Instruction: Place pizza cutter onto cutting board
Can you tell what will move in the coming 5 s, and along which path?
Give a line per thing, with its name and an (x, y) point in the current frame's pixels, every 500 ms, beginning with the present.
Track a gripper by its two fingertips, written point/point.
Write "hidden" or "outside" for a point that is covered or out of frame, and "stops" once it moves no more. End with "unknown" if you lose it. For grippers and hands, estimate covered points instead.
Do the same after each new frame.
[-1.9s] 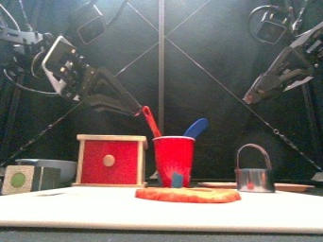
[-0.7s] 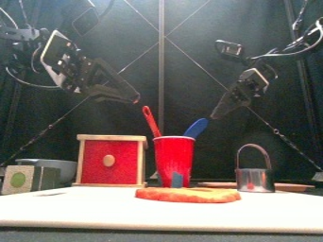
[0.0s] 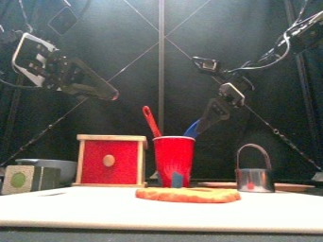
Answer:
pizza cutter with blue handle and red wheel: (184, 152) (184, 150) (194, 119) (200, 103) (190, 108) (172, 121) (154, 133) (154, 133) (137, 147) (136, 148) (151, 153)
left gripper: (117, 94)/(114, 99) (116, 97)/(114, 102) (116, 99)/(114, 103) (124, 91)/(121, 96) (137, 93)/(133, 100) (149, 107)/(143, 116) (162, 120)/(153, 131) (155, 134)/(152, 138) (140, 148)/(144, 147) (138, 150)/(143, 148) (151, 156)/(154, 155)
right gripper: (197, 131)/(194, 129) (195, 130)/(193, 128) (210, 97)/(211, 97) (222, 78)/(224, 79) (216, 79)/(218, 80) (198, 89)/(199, 88) (180, 98)/(180, 95) (180, 98)/(180, 94) (181, 118)/(180, 115) (185, 122)/(183, 118) (203, 138)/(200, 133)

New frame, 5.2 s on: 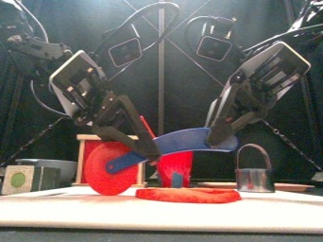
pizza cutter with blue handle and red wheel: (156, 155) (168, 158) (198, 163) (234, 163) (257, 162) (277, 162) (294, 161) (299, 154) (272, 118) (262, 92) (281, 91)
left gripper: (156, 159)/(158, 157) (166, 162)/(168, 160) (196, 166)/(197, 164) (231, 166)/(229, 164) (252, 165)/(250, 163) (271, 164)/(268, 163) (294, 165)/(290, 164) (299, 160)/(295, 159) (263, 122)/(261, 123) (252, 80)/(246, 92) (237, 39)/(228, 62)
right gripper: (210, 144)/(207, 139) (222, 155)/(217, 149) (254, 162)/(244, 156) (287, 161)/(273, 155) (307, 158)/(292, 152) (321, 155)/(308, 149) (321, 156)/(321, 150) (321, 140)/(321, 135) (312, 105)/(296, 101) (303, 83)/(287, 80) (315, 74)/(303, 73)

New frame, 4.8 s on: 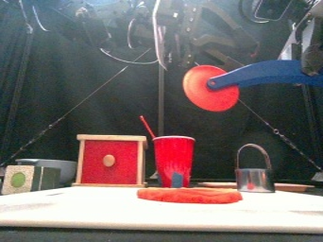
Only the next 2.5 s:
pizza cutter with blue handle and red wheel: (265, 80) (304, 107) (295, 153) (300, 166) (305, 191) (305, 191)
left gripper: (257, 47)/(247, 71) (208, 27)/(202, 50) (189, 41)/(187, 60) (181, 34)/(180, 54) (173, 36)/(173, 56) (139, 53)/(142, 72)
right gripper: (309, 73)/(289, 70) (321, 76)/(321, 76) (321, 117)/(321, 116) (321, 148)/(321, 144) (317, 140)/(314, 143) (288, 86)/(268, 100)

